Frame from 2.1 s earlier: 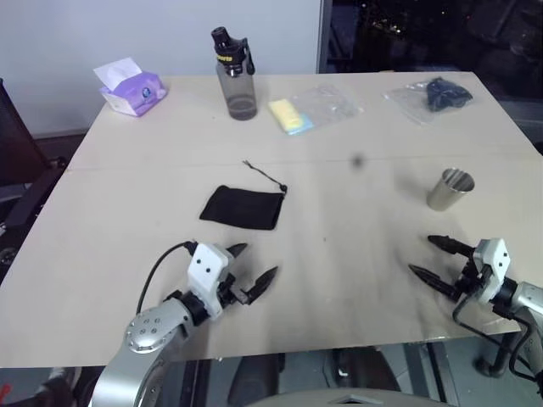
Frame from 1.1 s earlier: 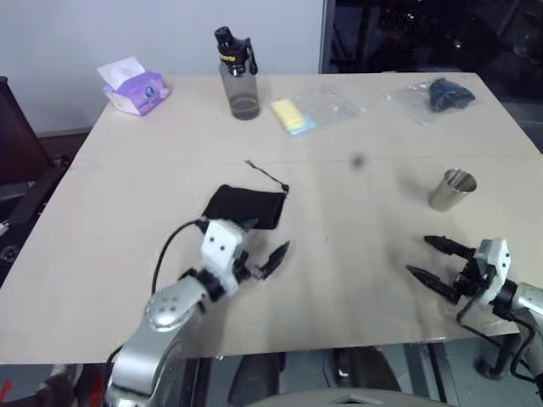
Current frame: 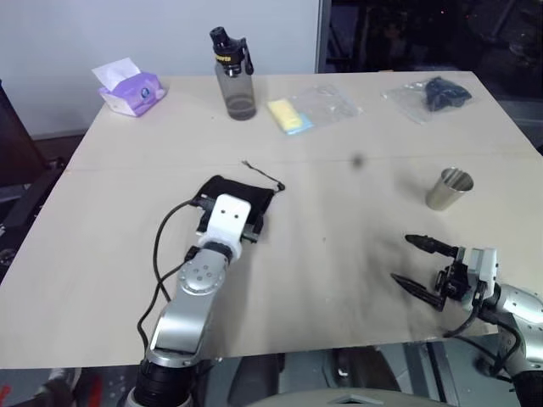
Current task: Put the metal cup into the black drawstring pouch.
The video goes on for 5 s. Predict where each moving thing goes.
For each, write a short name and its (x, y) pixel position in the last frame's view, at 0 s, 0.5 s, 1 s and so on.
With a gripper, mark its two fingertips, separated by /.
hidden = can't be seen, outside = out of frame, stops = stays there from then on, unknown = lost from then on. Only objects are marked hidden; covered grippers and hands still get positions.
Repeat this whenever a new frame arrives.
black drawstring pouch: (235, 202) (238, 188) (249, 188) (269, 183) (284, 186) (300, 186) (313, 177) (323, 171) (321, 172) (324, 180) (327, 183)
metal cup: (450, 189) (450, 189) (450, 189) (450, 189) (446, 190) (432, 188) (375, 180) (348, 180) (346, 177) (338, 184) (335, 184)
left gripper: (227, 192)/(251, 198) (226, 193)/(236, 197) (237, 194)/(246, 198) (250, 187)/(259, 191) (266, 187)/(274, 191) (283, 183)/(291, 189) (306, 170)/(315, 179) (323, 163)/(331, 173) (329, 167)/(335, 174) (337, 172)/(342, 178) (343, 176)/(350, 182)
right gripper: (390, 274)/(405, 237) (392, 265)/(410, 230) (400, 239)/(426, 208) (426, 198)/(456, 168) (426, 198)/(447, 177) (415, 197)/(428, 188) (369, 193)/(380, 184) (340, 196)/(352, 189) (337, 192)/(348, 186) (330, 204)/(338, 196) (329, 209)/(335, 200)

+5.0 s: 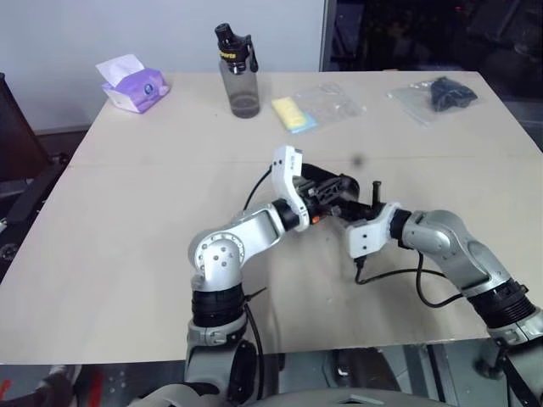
black drawstring pouch: (327, 183) (328, 179) (329, 176) (327, 177) (329, 179) (349, 190) (356, 186) (342, 178) (334, 179) (349, 155) (364, 131)
left gripper: (343, 176)/(350, 182) (336, 167)/(344, 178) (327, 159)/(338, 173) (323, 159)/(335, 173) (318, 163)/(332, 176) (311, 188)/(327, 196) (299, 195)/(317, 204) (320, 135)/(337, 155) (343, 120)/(357, 148) (335, 121)/(352, 145) (328, 122)/(346, 143)
right gripper: (329, 209)/(335, 200) (334, 215)/(342, 195) (339, 216)/(350, 188) (339, 198)/(350, 184) (346, 189)/(354, 182) (376, 140)/(383, 135) (383, 91)/(389, 85) (348, 95)/(352, 88) (333, 99)/(338, 92) (358, 61)/(363, 57) (382, 23)/(389, 21)

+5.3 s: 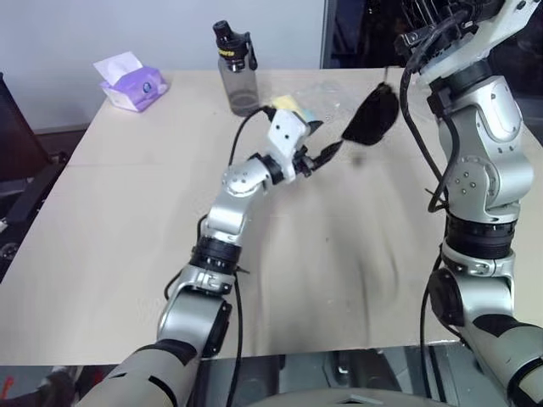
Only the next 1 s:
black drawstring pouch: (372, 116) (343, 201) (328, 222)
left gripper: (323, 122)/(343, 142) (262, 142)/(282, 156) (219, 224)/(238, 239)
right gripper: (397, 0)/(404, 0) (364, 125)/(380, 108) (412, 227)/(424, 209)

